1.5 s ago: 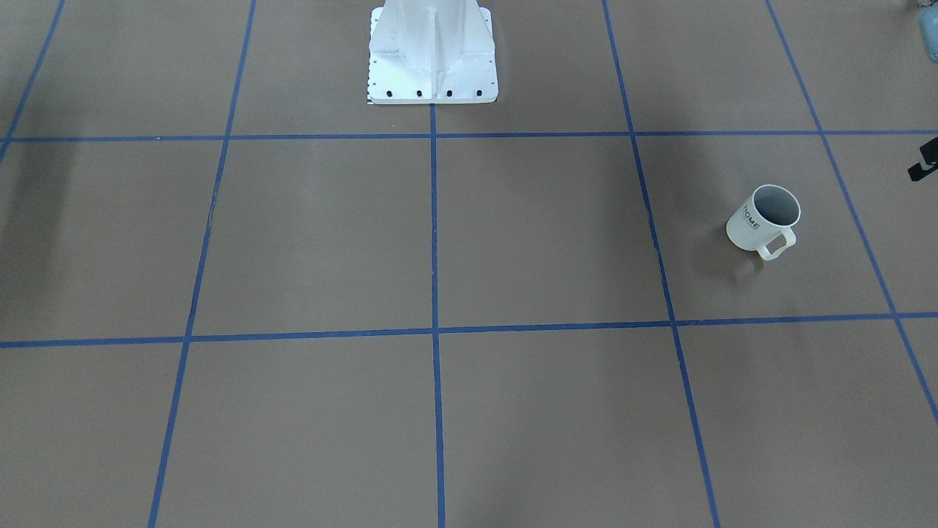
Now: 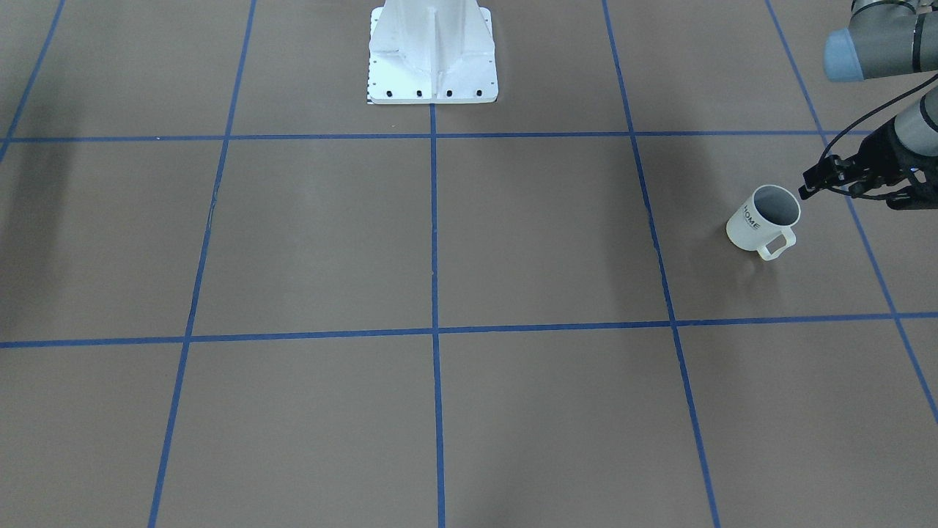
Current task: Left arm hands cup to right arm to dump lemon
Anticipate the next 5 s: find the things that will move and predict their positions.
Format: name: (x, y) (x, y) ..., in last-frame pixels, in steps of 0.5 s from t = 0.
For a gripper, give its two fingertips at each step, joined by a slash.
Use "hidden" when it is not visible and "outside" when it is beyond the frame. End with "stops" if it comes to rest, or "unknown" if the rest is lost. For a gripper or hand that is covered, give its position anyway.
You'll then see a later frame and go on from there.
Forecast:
white mug: (762, 221) (762, 221) (762, 221) (762, 221) (762, 204) (747, 199) (700, 210) (625, 223) (549, 236) (498, 245) (467, 251)
yellow-green lemon slice: hidden hidden hidden hidden hidden hidden hidden hidden (511, 245) (494, 249) (463, 255)
robot's left gripper: (855, 200)/(807, 201) (832, 204)/(786, 205) (821, 214)/(781, 214) (807, 222)/(784, 222) (795, 208)/(793, 208) (792, 184)/(790, 184) (737, 209)/(735, 209) (643, 214)/(641, 215) (570, 217)/(568, 218) (508, 241)/(505, 242) (474, 249)/(471, 250)
robot's right gripper: outside outside outside outside outside outside outside (19, 200)/outside (125, 206)/(69, 251) (225, 207)/(170, 251) (312, 197)/(259, 234)

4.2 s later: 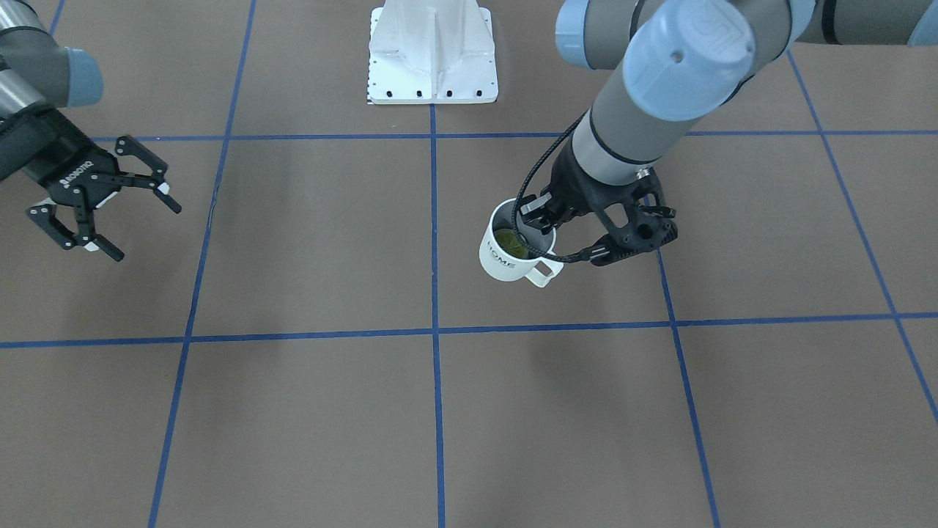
white mug: (516, 242) (485, 248) (453, 253) (422, 259) (409, 254) (398, 247) (387, 240) (381, 235) (376, 228) (372, 221) (368, 215)
yellow-green lemon slice: (511, 245) (481, 252) (450, 258) (419, 265) (406, 258) (395, 249) (385, 241) (378, 235) (374, 229) (369, 222) (365, 217)
robot's left gripper: (545, 229)/(542, 229) (489, 242)/(486, 242) (471, 255)/(469, 256) (449, 245)/(447, 246) (425, 230)/(423, 231) (415, 222)/(412, 222) (411, 217)/(409, 218) (407, 212)/(404, 213) (403, 208)/(400, 209) (398, 201)/(395, 202) (393, 195)/(391, 196)
robot's right gripper: (179, 212)/(123, 256) (262, 204)/(208, 247) (341, 185)/(290, 219) (379, 175)/(327, 208) (403, 181)/(347, 211) (406, 185)/(347, 212) (401, 193)/(341, 218) (402, 193)/(341, 218) (403, 195)/(341, 219) (401, 198)/(338, 223) (398, 203)/(335, 227)

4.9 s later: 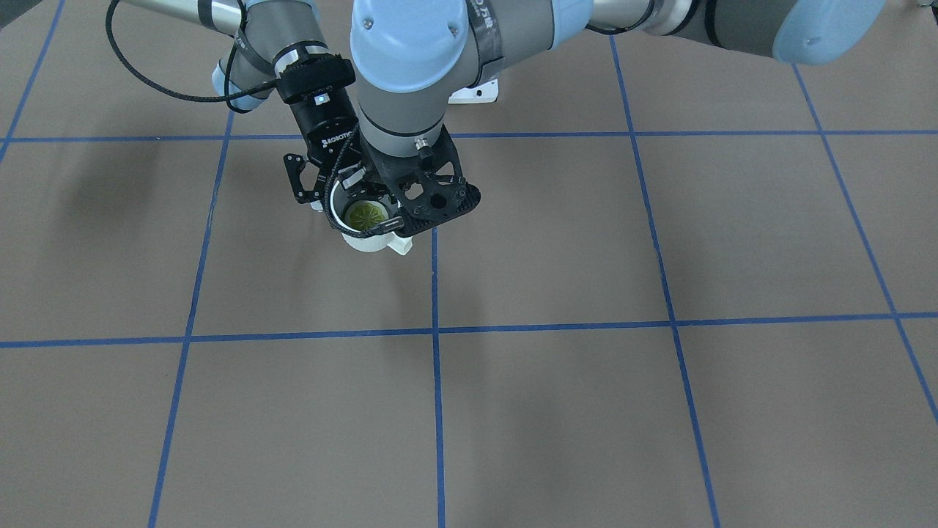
white mug: (368, 216) (366, 214) (363, 213) (361, 214) (358, 216) (322, 232) (243, 258) (148, 279) (53, 299) hidden hidden
yellow-green lemon slice: (365, 217) (363, 215) (361, 214) (359, 214) (355, 216) (321, 235) (244, 263) (146, 281) (49, 298) hidden hidden
robot's left gripper: (394, 196)/(391, 197) (392, 194)/(390, 195) (390, 193)/(388, 193) (391, 189)/(381, 192) (412, 169)/(363, 184) (432, 164)/(364, 186) (435, 167)/(367, 190) stops
robot's right gripper: (398, 202)/(335, 226) (397, 208)/(334, 231) (397, 208)/(334, 232) (395, 211)/(339, 232) (393, 211)/(337, 233) (359, 232)/(299, 251) (286, 271)/(217, 287) (221, 296)/(149, 312) (91, 310)/(15, 323) outside outside

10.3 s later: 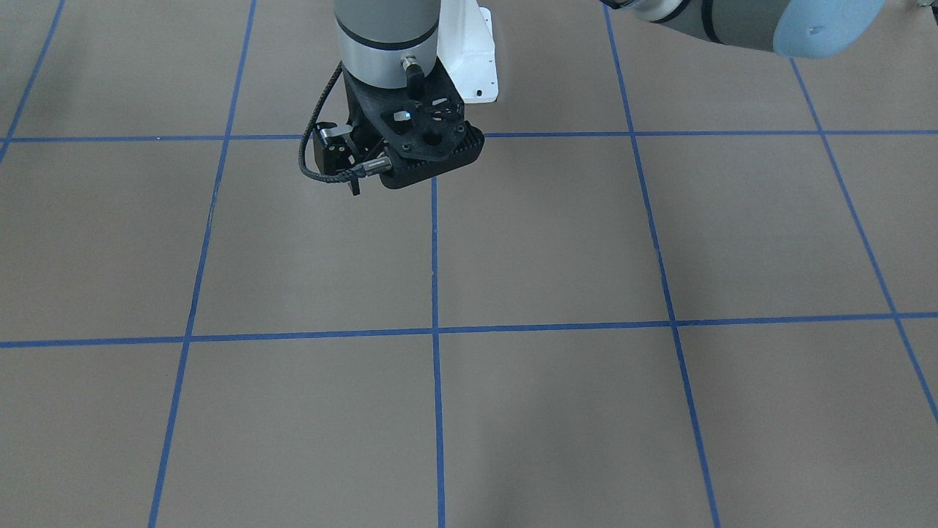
white mug: hidden hidden hidden hidden hidden hidden hidden hidden (41, 299) (123, 296) (239, 281)
robot's left gripper: (427, 159)/(354, 183) (427, 157)/(353, 181) (429, 158)/(356, 182) (432, 160)/(358, 185) (436, 164)/(363, 188) (442, 170)/(371, 195) (451, 178)/(381, 203) (454, 195)/(384, 216) (464, 204)/(392, 226) (469, 213)/(396, 234) (470, 228)/(395, 246)
robot's right gripper: outside outside outside outside outside outside outside outside outside (136, 299)/(88, 319) (287, 285)/(229, 301)

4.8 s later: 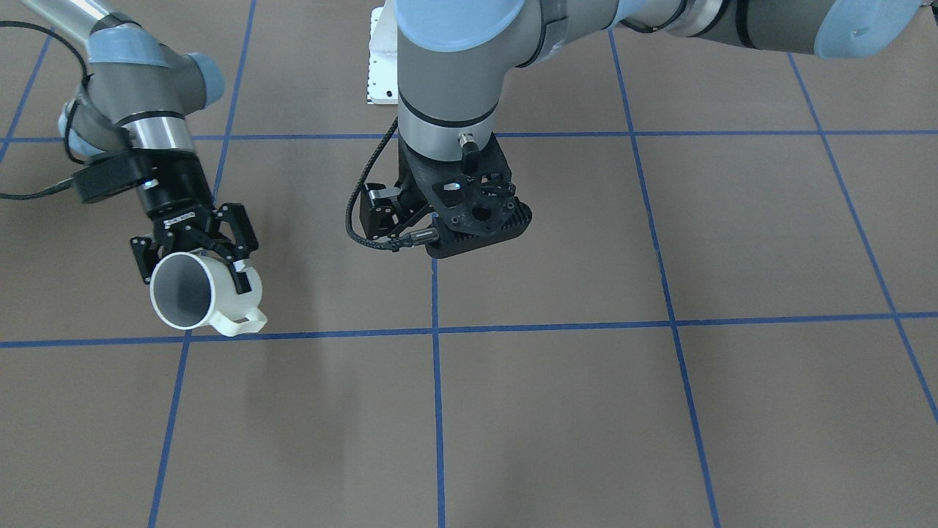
white mug: (205, 293) (283, 264) (335, 244) (364, 233) stops
robot's left gripper: (469, 222)/(394, 241) (471, 234)/(400, 252) (457, 236)/(391, 257) (425, 209)/(368, 231) (416, 206)/(363, 223) (419, 216)/(375, 231) (418, 215)/(379, 229) (411, 205)/(371, 217) (410, 204)/(371, 215) (405, 204)/(373, 213) (402, 206)/(377, 213)
robot's right gripper: (231, 296)/(176, 314) (331, 269)/(272, 285) (373, 248)/(315, 262) (394, 241)/(336, 254) (400, 240)/(342, 251) (400, 234)/(343, 245) stops

